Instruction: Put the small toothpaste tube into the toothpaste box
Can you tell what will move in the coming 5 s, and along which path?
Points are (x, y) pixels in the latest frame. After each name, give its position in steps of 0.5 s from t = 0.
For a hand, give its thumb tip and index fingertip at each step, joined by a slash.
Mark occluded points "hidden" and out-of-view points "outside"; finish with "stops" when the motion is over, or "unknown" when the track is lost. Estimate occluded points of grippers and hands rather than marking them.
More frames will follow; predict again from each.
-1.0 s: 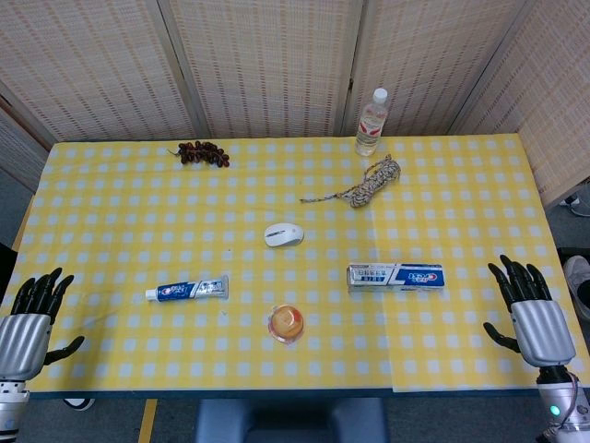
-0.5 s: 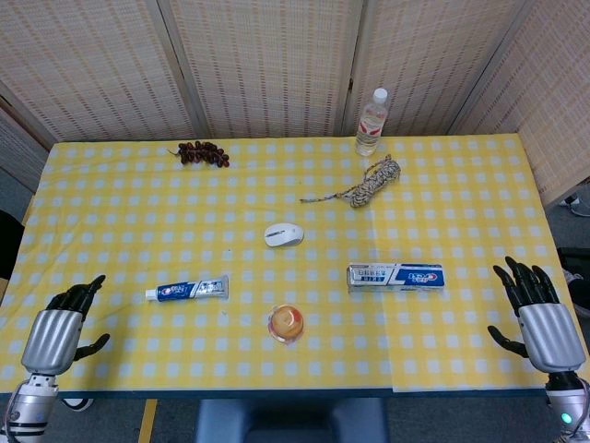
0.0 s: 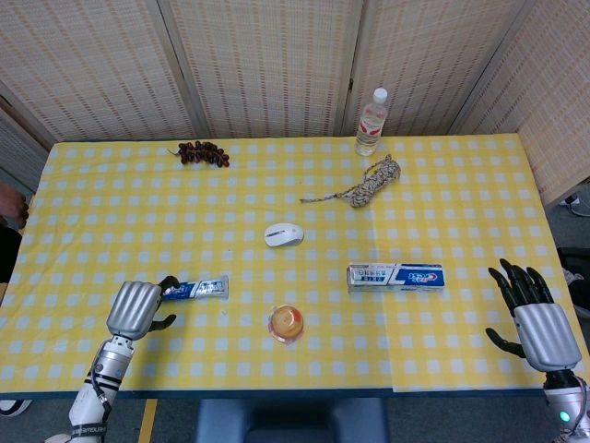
small blue and white toothpaste tube: (189, 290) (189, 290) (189, 290) (191, 289) (201, 286) (220, 279) (223, 279) (221, 277) (219, 274) (215, 269) (207, 239)
silver and blue toothpaste box: (395, 277) (395, 277) (395, 277) (395, 277) (395, 277) (395, 277) (395, 277) (395, 277) (394, 277) (387, 278) (376, 273)
left robot hand: (175, 316)/(178, 285) (210, 305)/(218, 274) (209, 302)/(215, 274) (207, 299)/(212, 273) (213, 291)/(214, 272) (223, 284)/(219, 261) (221, 281)/(212, 254) (217, 280)/(207, 252) (216, 278)/(204, 250) (210, 271)/(197, 244) (203, 242)/(185, 213)
right robot hand: (487, 329)/(490, 268) (487, 325)/(490, 265) (490, 323)/(493, 263) (489, 323)/(492, 263) (486, 321)/(489, 262) (460, 315)/(454, 257) (433, 306)/(423, 251) (408, 296)/(400, 248) (398, 293)/(392, 260) (393, 291)/(390, 263) (380, 288)/(383, 260)

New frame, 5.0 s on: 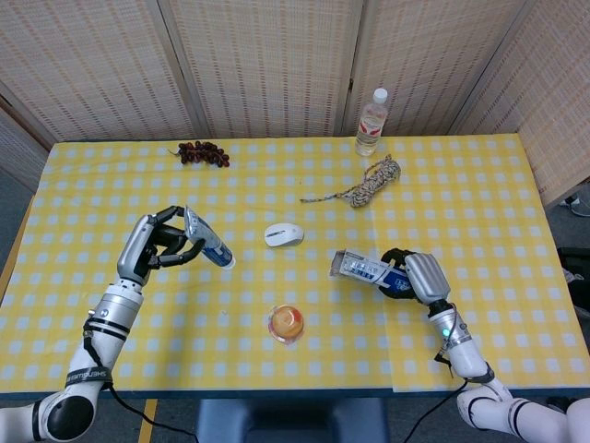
small blue and white toothpaste tube: (207, 239) (223, 226) (245, 226) (278, 233) (286, 229) (287, 224) (291, 230) (308, 257) hidden hidden hidden
silver and blue toothpaste box: (376, 273) (352, 273) (331, 270) (320, 269) (315, 270) (314, 268) (313, 265) (313, 266) (323, 265) (356, 278) (377, 282)
left robot hand: (203, 242)/(185, 213) (219, 227)/(200, 198) (245, 230)/(229, 199) (277, 235)/(263, 205) (288, 232)/(273, 202) (285, 225)/(267, 195) (287, 231)/(268, 201) (304, 258)/(281, 188) (281, 263)/(263, 183) (188, 267)/(196, 208) (147, 269)/(145, 210)
right robot hand: (380, 288)/(383, 260) (350, 289)/(357, 258) (330, 285)/(337, 254) (320, 287)/(328, 251) (314, 288)/(324, 251) (312, 287)/(325, 248) (311, 283)/(326, 244) (311, 283)/(327, 244) (322, 282)/(331, 244) (357, 290)/(360, 259) (381, 294)/(378, 268)

